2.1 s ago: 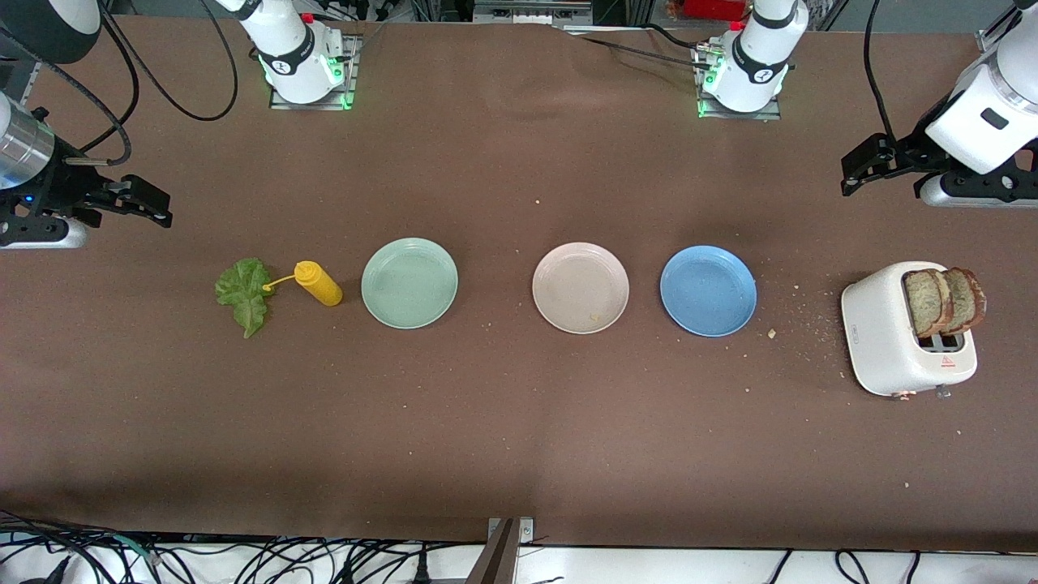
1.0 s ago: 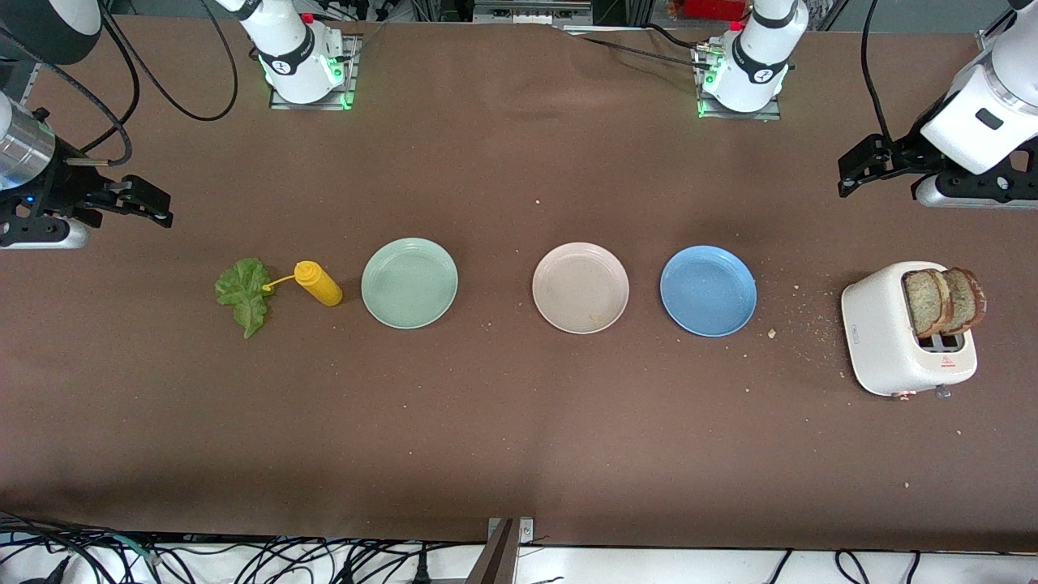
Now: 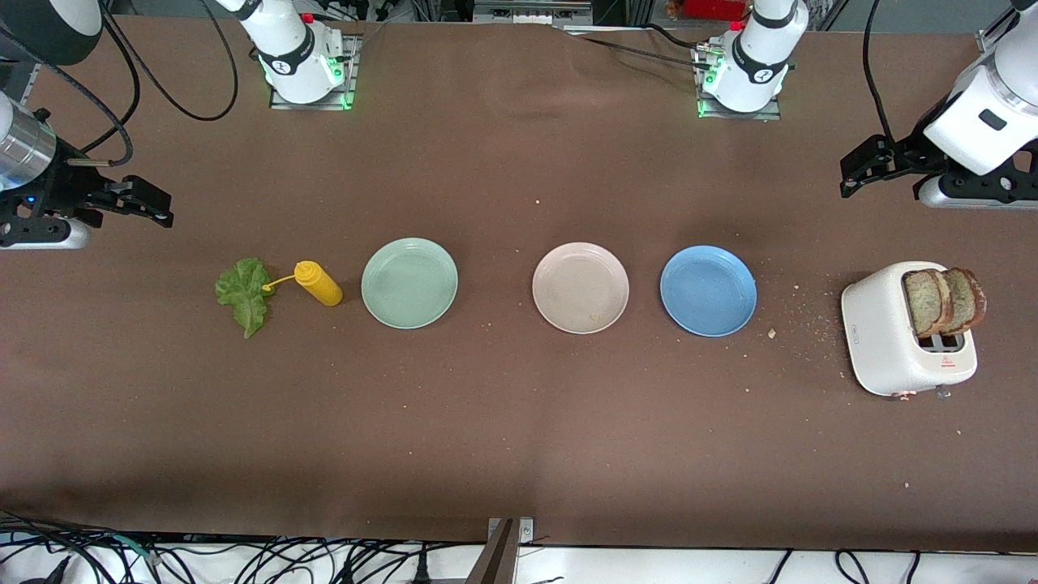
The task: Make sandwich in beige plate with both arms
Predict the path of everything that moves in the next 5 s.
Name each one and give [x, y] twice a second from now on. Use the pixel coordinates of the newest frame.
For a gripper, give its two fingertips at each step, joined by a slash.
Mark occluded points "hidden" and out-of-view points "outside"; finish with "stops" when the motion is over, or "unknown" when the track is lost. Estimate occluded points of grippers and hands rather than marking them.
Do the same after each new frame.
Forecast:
robot's left gripper: [845, 190]/[912, 193] [845, 190]/[912, 193] [845, 190]/[912, 193] [845, 190]/[912, 193] [845, 190]/[912, 193] [846, 191]/[913, 193] [845, 191]/[912, 193] [845, 191]/[912, 193] [845, 193]/[911, 195] [881, 211]/[944, 207] [930, 240]/[996, 234]

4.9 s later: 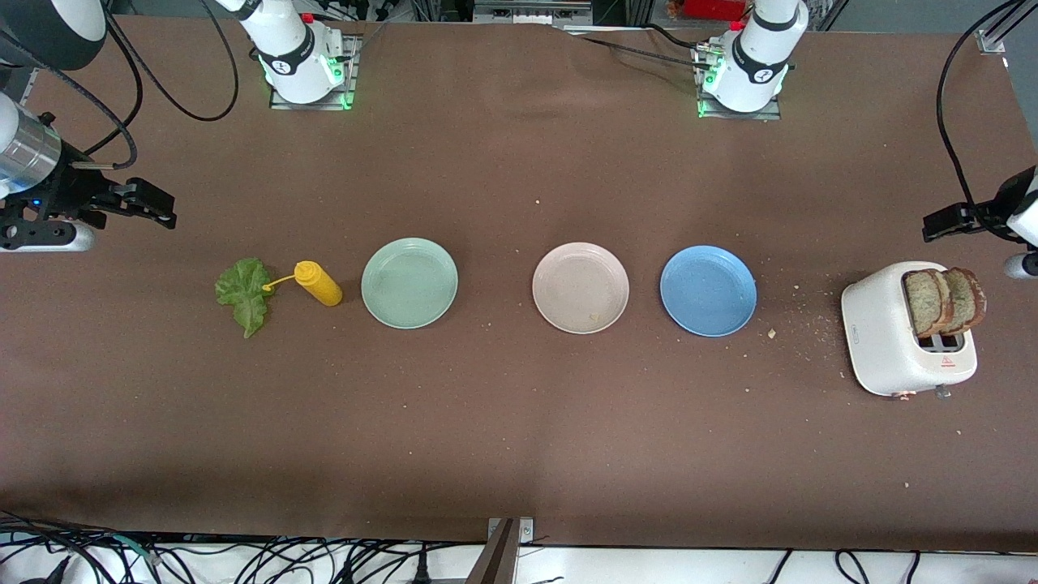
bread slice: [926, 305] [926, 305] [926, 305] [926, 305] [929, 304] [922, 285] [820, 267] [719, 249] [628, 236] [597, 249] [571, 263]
robot's left gripper: [926, 233]/[993, 228] [932, 287]/[994, 282] [914, 306]/[969, 303] [925, 303]/[958, 303] [936, 300]/[943, 300] [968, 269]/[974, 269] [913, 251]/[919, 252] [775, 242]/[779, 244] [633, 239]/[637, 241] [585, 257]/[587, 258] [588, 267]/[590, 268]
robot's right gripper: [106, 223]/[170, 223] [106, 223]/[170, 223] [106, 223]/[170, 223] [106, 223]/[170, 223] [106, 223]/[170, 223] [106, 223]/[170, 223] [106, 223]/[170, 223] [106, 223]/[170, 223] [107, 224]/[171, 223] [133, 245]/[185, 222] [168, 276]/[198, 232]

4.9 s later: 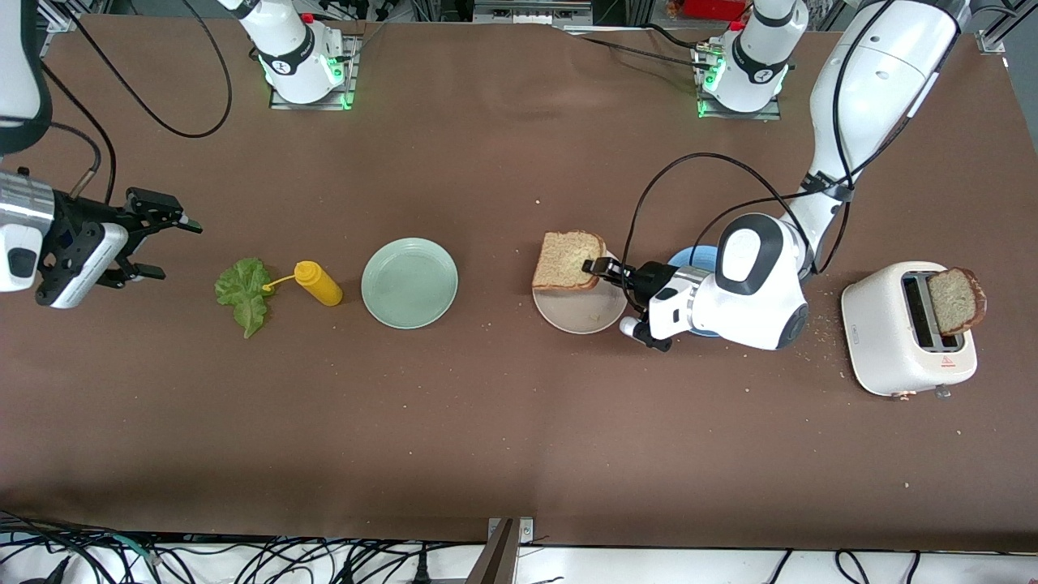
bread slice: [569, 261] [585, 282] [582, 285] stops
yellow mustard bottle: [318, 282] [318, 282] [318, 282] [318, 282] [318, 282] [318, 282] [318, 282] [318, 283] [319, 285] [314, 297] [337, 299]
robot's left gripper: [585, 264]/[587, 266] [602, 285]/[604, 288] [599, 283]/[608, 296] [615, 283]/[635, 314] [635, 275]/[664, 307] [683, 258]/[723, 289] [726, 267]/[775, 298] [782, 258]/[841, 288] [842, 262]/[911, 286] [862, 218]/[935, 233] [851, 192]/[918, 203]
robot's right gripper: [164, 272]/[198, 230] [211, 291]/[215, 241] [262, 303]/[256, 257] [282, 305]/[272, 263] [295, 295]/[286, 254] [302, 293]/[295, 253] [312, 299]/[306, 258] [323, 302]/[317, 261] [337, 298]/[332, 269] [327, 299]/[325, 287] [344, 297]/[343, 291]

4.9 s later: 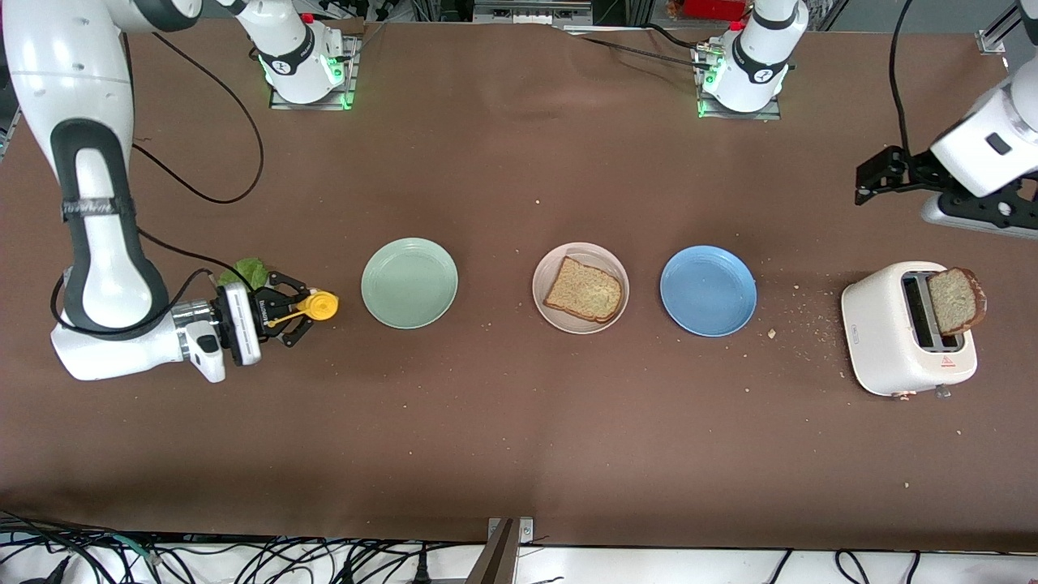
yellow mustard bottle: [316, 305] [396, 284] [458, 260] [473, 234] [506, 226] [510, 250] [504, 265] [500, 275] [512, 273] [483, 282] [420, 278]
robot's left gripper: [860, 198]/[927, 209] [868, 191]/[937, 200] [872, 192]/[941, 198] stops
robot's right gripper: [334, 299]/[333, 294] [402, 279]/[402, 273] [449, 260]/[450, 255] [483, 238]/[483, 233] [506, 233]/[506, 229] [505, 264]/[505, 260] [498, 290]/[497, 285] [503, 281]/[504, 276] [514, 271]/[516, 266] [486, 278]/[488, 273] [409, 278]/[409, 272]

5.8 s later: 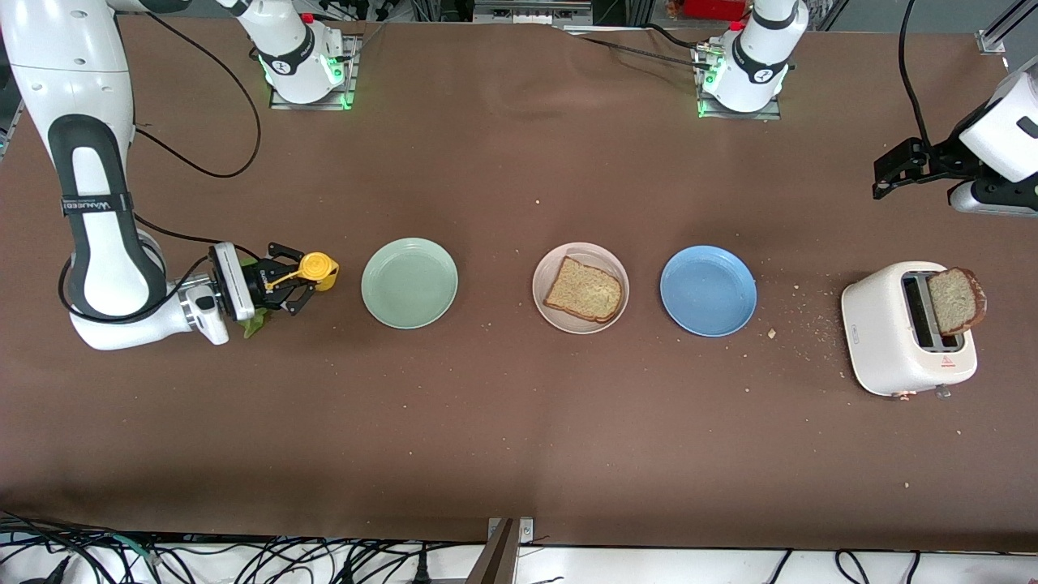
robot's right gripper: [335, 268]/[334, 263] [347, 269]/[345, 265] [343, 272]/[342, 267] [332, 290]/[327, 269] [272, 317]/[266, 272] [198, 315]/[219, 269] [189, 297]/[238, 278] [209, 292]/[257, 288] [218, 296]/[263, 294] [227, 301]/[269, 300] [241, 303]/[255, 303]

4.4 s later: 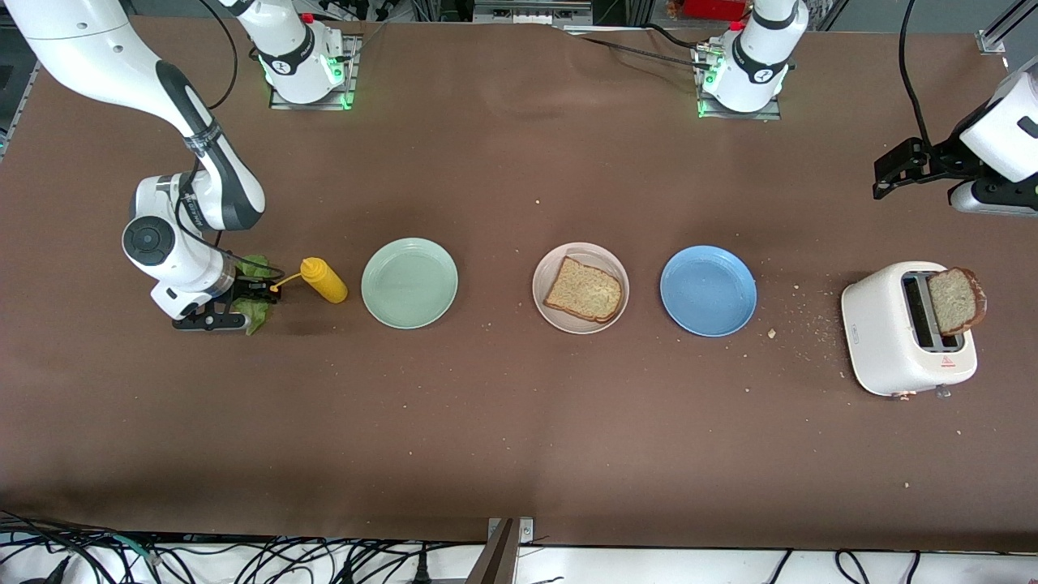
green lettuce leaf: [248, 292] [247, 289] [244, 291] [287, 290] [373, 283] [459, 276] [523, 276] [558, 282] [567, 283] [575, 289] [584, 289]
robot's right gripper: [228, 301]/[270, 300] [240, 303]/[258, 303] [248, 304]/[253, 304] [219, 297]/[225, 296] [277, 273]/[284, 271] [441, 263]/[447, 260] [538, 271]/[543, 268] [561, 281]/[565, 278] [569, 280]/[575, 276] [554, 302]/[586, 282] [552, 311]/[590, 287]

